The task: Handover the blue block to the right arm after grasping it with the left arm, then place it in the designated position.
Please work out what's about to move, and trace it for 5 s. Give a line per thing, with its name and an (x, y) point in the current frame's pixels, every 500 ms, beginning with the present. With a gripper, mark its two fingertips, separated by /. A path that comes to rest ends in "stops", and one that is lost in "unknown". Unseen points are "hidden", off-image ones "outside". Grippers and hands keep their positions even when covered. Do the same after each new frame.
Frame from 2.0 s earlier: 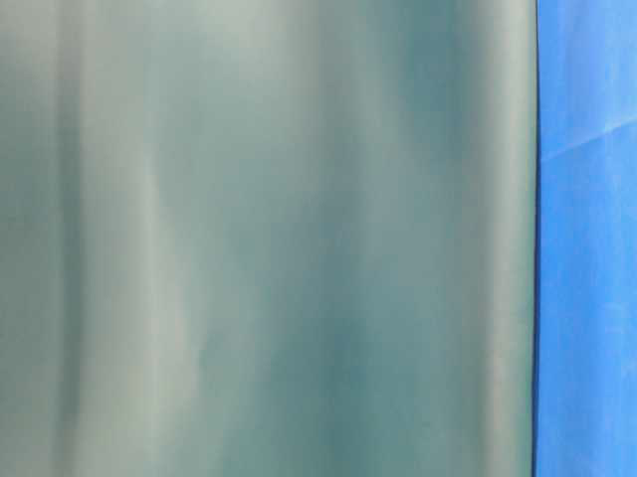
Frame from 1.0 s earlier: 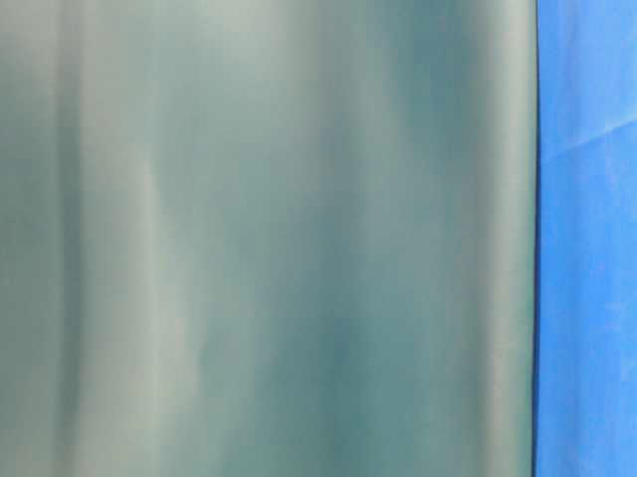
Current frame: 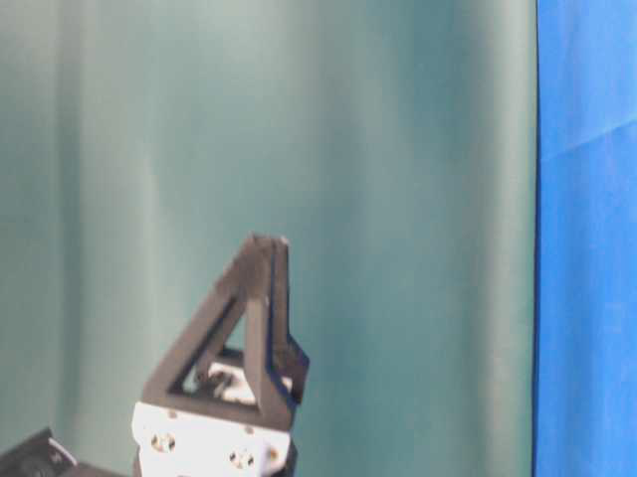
left gripper: (260, 236)/(281, 240) (293, 213)/(310, 220) (394, 222)/(395, 220) (432, 235)/(427, 229) (434, 236)/(429, 231) (434, 236)/(429, 231) (435, 236)/(430, 231) (581, 233)/(576, 234) (635, 229)/(635, 233) outside outside

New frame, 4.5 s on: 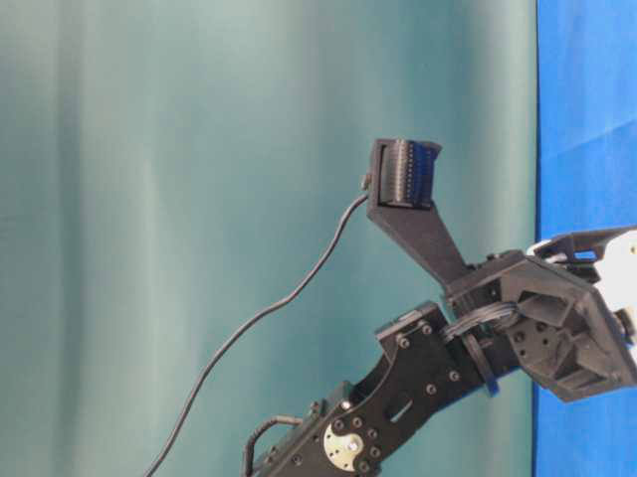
blue block: hidden hidden (635, 249) (493, 252) (371, 261) (349, 264) (325, 270) (293, 278) (258, 293) (217, 320) (220, 321)
left gripper: outside outside (635, 244)/(635, 245) (521, 244)/(513, 247) (405, 251)/(398, 255) (383, 253)/(377, 258) (355, 256)/(352, 262) (318, 259)/(319, 267) (275, 271)/(282, 279) (223, 296)/(237, 302) (226, 297)/(240, 303)

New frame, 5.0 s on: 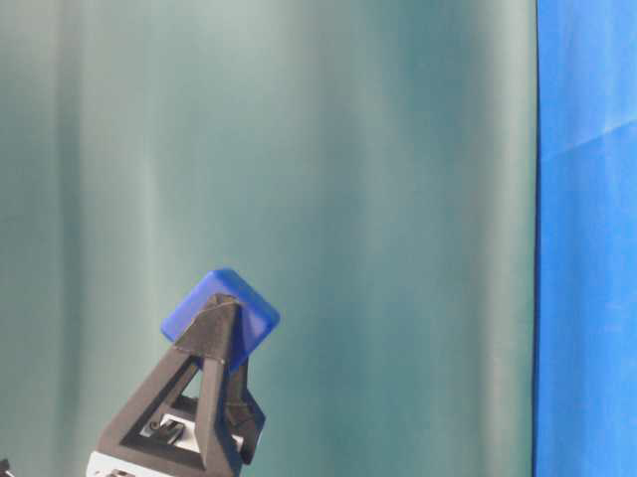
right gripper: outside outside outside outside outside outside (127, 63)/(248, 46) (146, 226)/(264, 204) (160, 328)/(277, 307) (166, 345)/(278, 323) (179, 347)/(281, 321)

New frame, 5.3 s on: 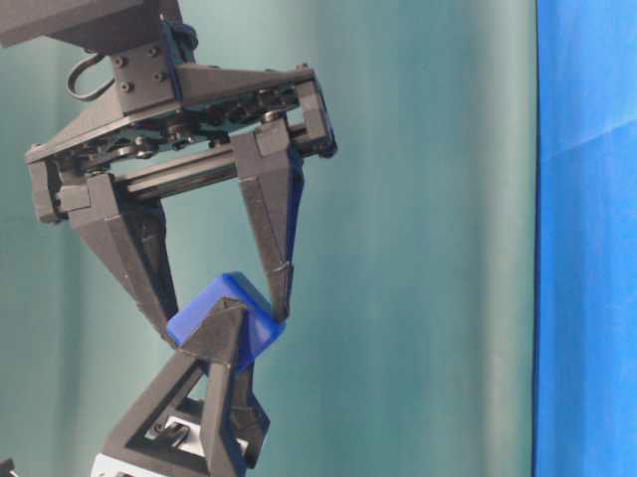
blue block: (226, 325) (253, 336) (250, 323) (221, 211) (201, 124) (195, 114) (198, 107) (205, 104) (206, 104) (216, 100) (241, 90)
left gripper: (233, 300)/(247, 306) (212, 299)/(238, 294) stops
right gripper: (179, 347)/(281, 321) (200, 340)/(293, 317) (200, 327)/(291, 304) (173, 218)/(263, 194) (154, 133)/(244, 110) (153, 107)/(221, 96) (166, 90)/(208, 90) (181, 86)/(205, 90) (182, 86)/(206, 90) (192, 83)/(216, 86) (216, 75)/(242, 75)

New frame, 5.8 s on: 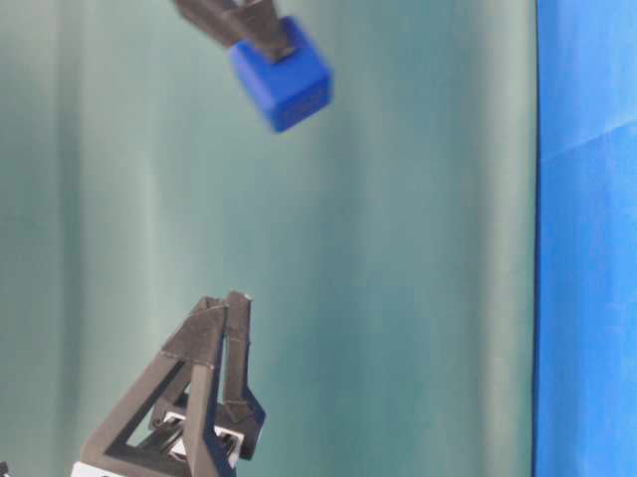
blue block: (281, 74) (327, 86) (374, 99) (421, 112) hidden hidden hidden hidden hidden hidden hidden
right gripper: (254, 62)/(283, 57) (297, 78)/(330, 70) (340, 93)/(378, 84) (383, 109)/(425, 97) (499, 177)/(522, 165) (615, 245)/(619, 234) (635, 254)/(635, 246) (635, 251)/(635, 246) (586, 239)/(589, 234) (385, 186)/(399, 180) (319, 150)/(329, 146)

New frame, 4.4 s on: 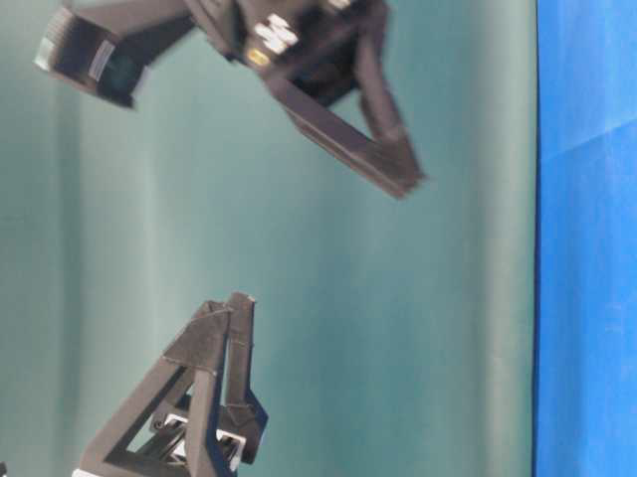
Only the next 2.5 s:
right gripper: (398, 194)/(413, 187) (332, 158)/(343, 153) (267, 122)/(274, 119) (260, 115)/(267, 112) (254, 108)/(261, 105) (250, 103)/(257, 101)

